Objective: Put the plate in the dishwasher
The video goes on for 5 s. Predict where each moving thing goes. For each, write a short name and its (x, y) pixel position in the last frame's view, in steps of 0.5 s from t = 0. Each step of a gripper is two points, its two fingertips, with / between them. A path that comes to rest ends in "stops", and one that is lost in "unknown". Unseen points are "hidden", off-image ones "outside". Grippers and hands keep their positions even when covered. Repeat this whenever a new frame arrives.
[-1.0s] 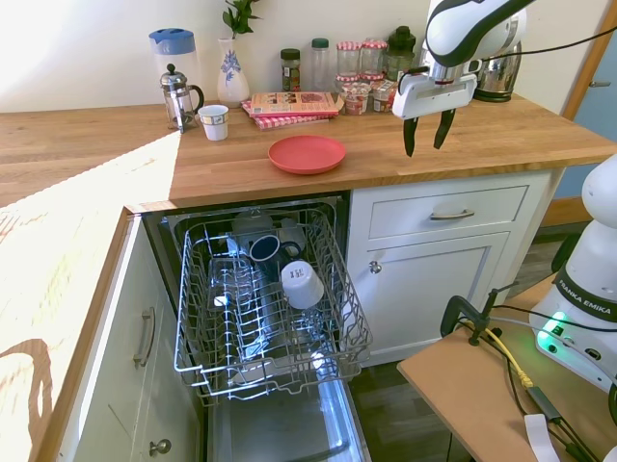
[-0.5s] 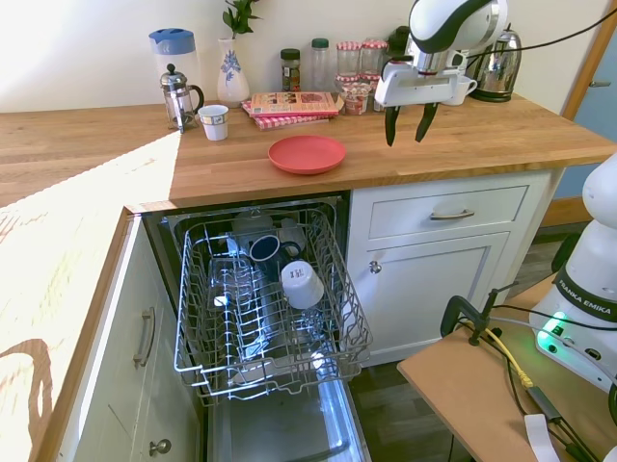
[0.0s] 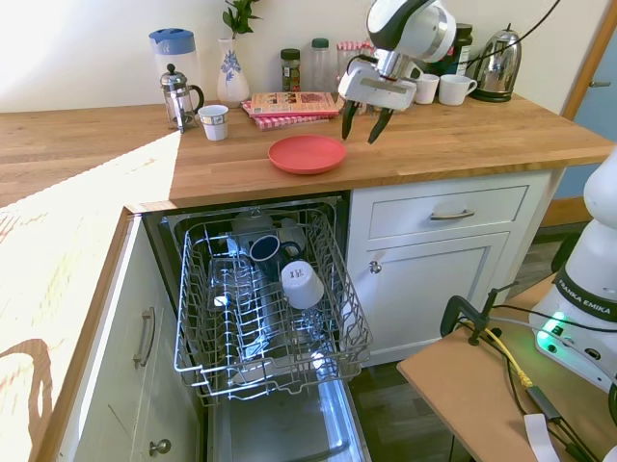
red plate: (307, 154) (307, 154) (307, 154) (306, 155) (304, 155) (281, 141) (226, 139) (220, 218) (248, 254) (259, 281) (246, 297)
gripper: (376, 138)/(351, 135) (351, 144)/(328, 139) (346, 148)/(326, 143) (340, 149)/(330, 146) (336, 147)/(333, 147) (316, 129)/(316, 129) (258, 99)/(258, 99) (226, 165)/(226, 165) (252, 222)/(252, 222) (240, 264)/(240, 264) (245, 263)/(245, 263)

